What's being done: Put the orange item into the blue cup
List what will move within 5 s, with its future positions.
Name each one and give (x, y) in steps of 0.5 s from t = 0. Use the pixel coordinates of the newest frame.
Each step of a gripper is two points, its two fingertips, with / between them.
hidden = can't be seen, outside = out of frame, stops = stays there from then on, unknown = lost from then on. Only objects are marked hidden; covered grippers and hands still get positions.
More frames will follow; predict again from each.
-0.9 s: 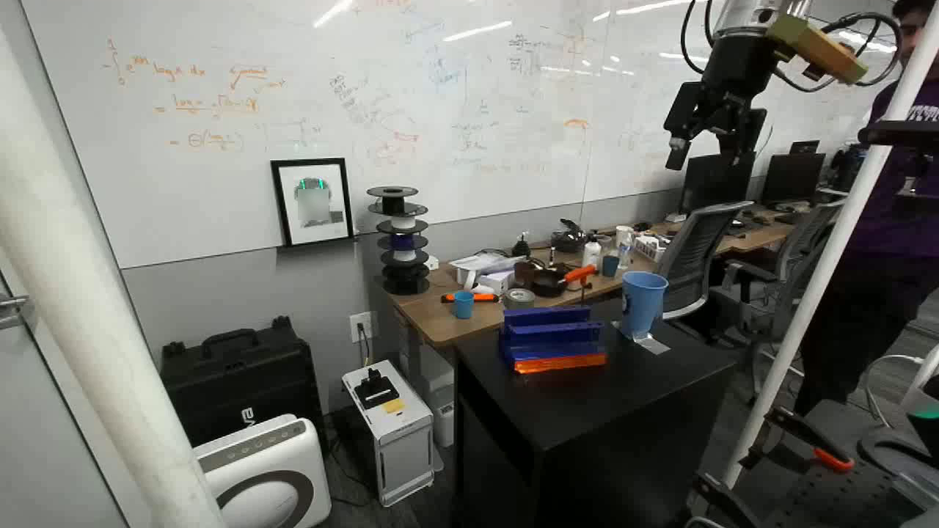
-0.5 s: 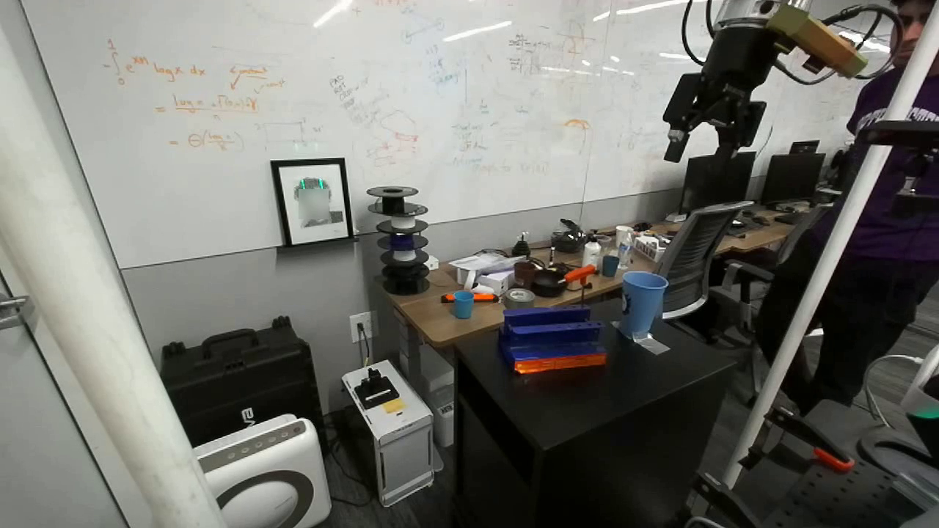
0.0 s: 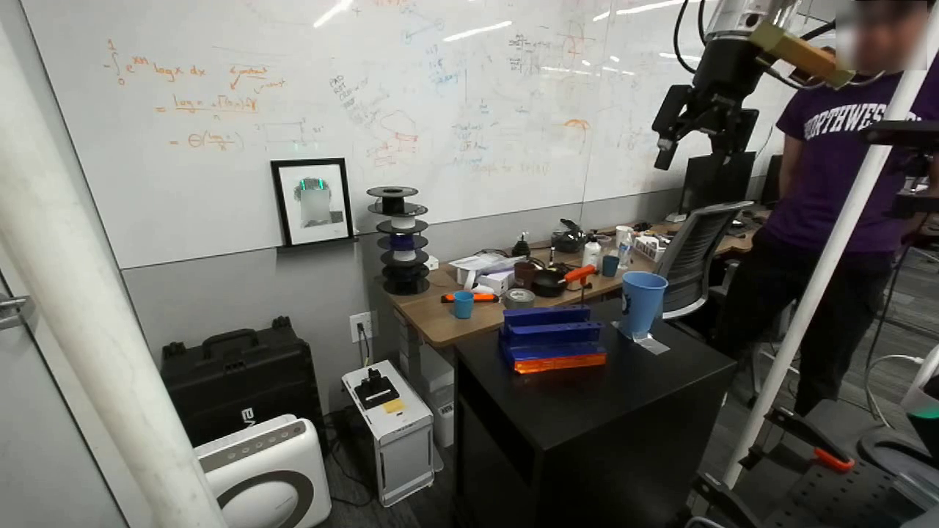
orange-handled hex key: (581, 277) (581, 277) (581, 277) (581, 277) (581, 275) (578, 259) (601, 236) (646, 208) (678, 199) (665, 237) (654, 265)
gripper: (706, 180)/(663, 171) (648, 232)/(600, 227) (621, 252)/(577, 245) (604, 275)/(562, 267) (588, 283)/(564, 279) (580, 275)/(571, 274) (589, 242)/(579, 240) (652, 194)/(641, 192) (684, 204)/(674, 203) (665, 244)/(656, 243) (661, 267)/(645, 264)

